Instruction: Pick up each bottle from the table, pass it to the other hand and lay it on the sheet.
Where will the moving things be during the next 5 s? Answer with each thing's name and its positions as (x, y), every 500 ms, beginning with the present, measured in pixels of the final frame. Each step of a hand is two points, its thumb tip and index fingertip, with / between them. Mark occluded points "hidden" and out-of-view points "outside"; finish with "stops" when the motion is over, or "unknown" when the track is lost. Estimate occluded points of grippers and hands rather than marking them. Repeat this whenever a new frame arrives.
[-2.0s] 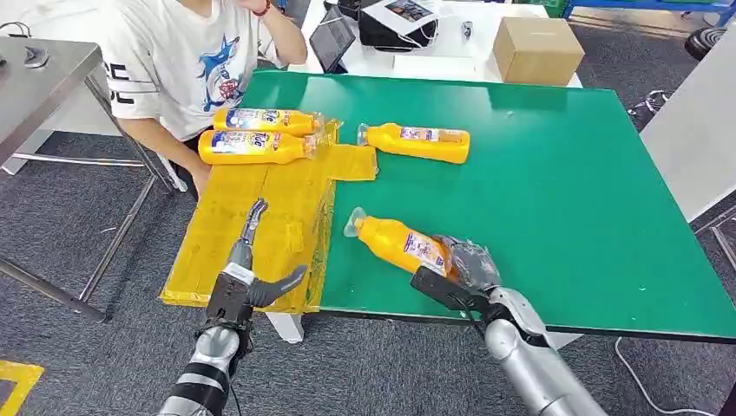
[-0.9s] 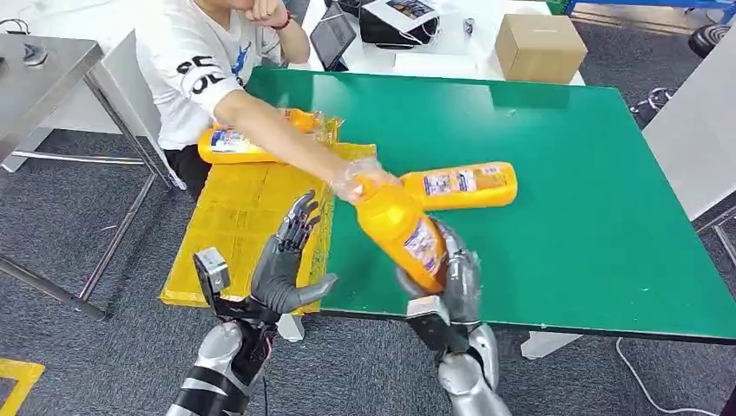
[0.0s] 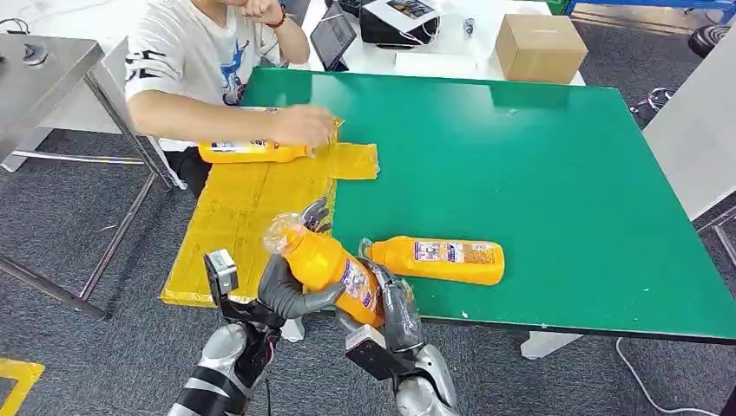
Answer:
orange detergent bottle: (330, 272) (325, 276) (321, 280) (317, 285) (313, 286) (313, 286) (313, 286) (313, 286) (273, 244) (233, 202) (209, 177)
left robot hand: (344, 286)/(324, 200) (348, 292)/(330, 209) (341, 297)/(330, 227) (334, 301)/(329, 245) (332, 305)/(328, 249) (332, 306)/(328, 249) (332, 306)/(328, 249) (332, 306)/(328, 249) (297, 257)/(274, 211) (262, 208)/(220, 173) (240, 178)/(187, 151)
right robot hand: (340, 314)/(361, 259) (331, 318)/(351, 261) (328, 322)/(348, 266) (324, 326)/(344, 271) (321, 328)/(349, 255) (320, 329)/(350, 250) (320, 329)/(350, 249) (320, 329)/(350, 248) (338, 310)/(352, 231) (357, 291)/(355, 213) (368, 279)/(357, 202)
human hand on the left: (325, 130)/(337, 122) (208, 5)/(207, 0) (207, 76)/(208, 77) (205, 148)/(209, 155) (206, 164)/(210, 172) (206, 164)/(210, 172) (206, 164)/(209, 172) (206, 164)/(209, 172) outside outside outside

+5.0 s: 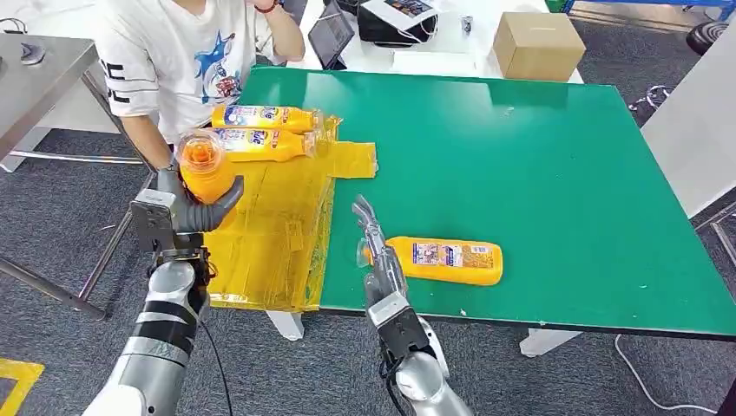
orange detergent bottle: (209, 177) (230, 206) (232, 234) (227, 240) (233, 238) (235, 239) (237, 243) (244, 183) (245, 168) stops
left robot hand: (240, 178)/(187, 151) (248, 228)/(263, 175) (253, 259)/(277, 219) (247, 263)/(274, 226) (253, 262)/(277, 218) (266, 263)/(276, 213) (202, 196)/(165, 138) (233, 215)/(179, 155) (262, 240)/(215, 178) (284, 261)/(246, 195) (297, 269)/(264, 202)
right robot hand: (368, 279)/(357, 202) (419, 270)/(439, 170) (424, 267)/(447, 164) (422, 268)/(441, 167) (418, 269)/(432, 172) (416, 271)/(426, 178) (397, 264)/(403, 185) (397, 262)/(426, 197) (412, 268)/(437, 207) (429, 276)/(441, 216) (439, 278)/(442, 222)
human hand on the left: outside (204, 163)/(208, 171) (204, 163)/(208, 171) (204, 163)/(208, 171) (204, 163)/(209, 171) (171, 101)/(194, 108) (194, 179)/(189, 195) (204, 155)/(194, 175) (203, 160)/(196, 180) (200, 181)/(196, 201) (200, 190)/(197, 210)

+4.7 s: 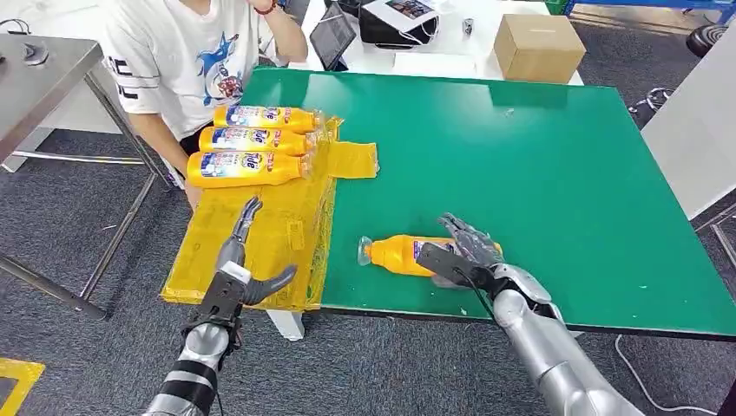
orange detergent bottle: (434, 261) (432, 255) (430, 247) (445, 209) (457, 173) (361, 235) (332, 257) (323, 269) (317, 279) (312, 280) (308, 275)
left robot hand: (293, 269)/(259, 202) (300, 268)/(267, 202) (306, 269)/(274, 202) (314, 270)/(281, 203) (327, 272)/(302, 201) (346, 288)/(318, 215) (347, 291)/(329, 212) (343, 295)/(337, 211) (339, 300)/(339, 229) (337, 298)/(337, 248) (338, 290)/(329, 244)
right robot hand: (436, 279)/(443, 219) (441, 277)/(442, 224) (445, 273)/(443, 227) (449, 245)/(471, 200) (450, 220)/(496, 169) (370, 284)/(396, 225) (343, 304)/(363, 245) (333, 313)/(351, 256) (323, 321)/(342, 265) (317, 323)/(338, 260) (312, 319)/(336, 245)

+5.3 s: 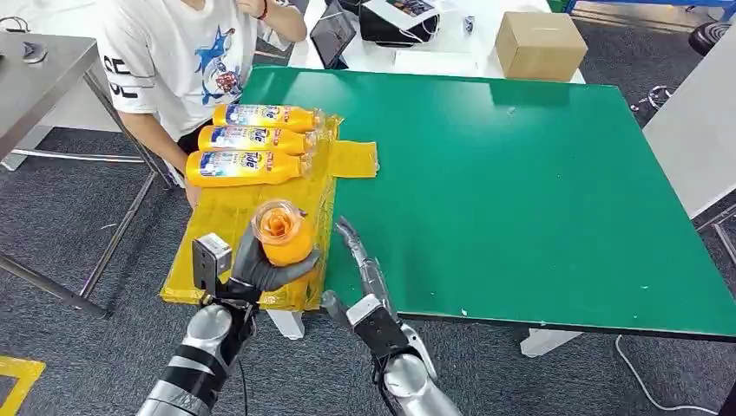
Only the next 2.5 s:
orange detergent bottle: (285, 238) (255, 203) (256, 226) (246, 242) (253, 242) (254, 242)
left robot hand: (317, 253)/(287, 214) (262, 231)/(282, 177) (269, 253)/(294, 215) (255, 269)/(283, 231) (273, 267)/(289, 218) (282, 276)/(293, 221)
right robot hand: (327, 296)/(339, 222) (394, 269)/(403, 177) (414, 269)/(440, 156) (407, 272)/(423, 163) (392, 274)/(391, 180) (382, 276)/(377, 189)

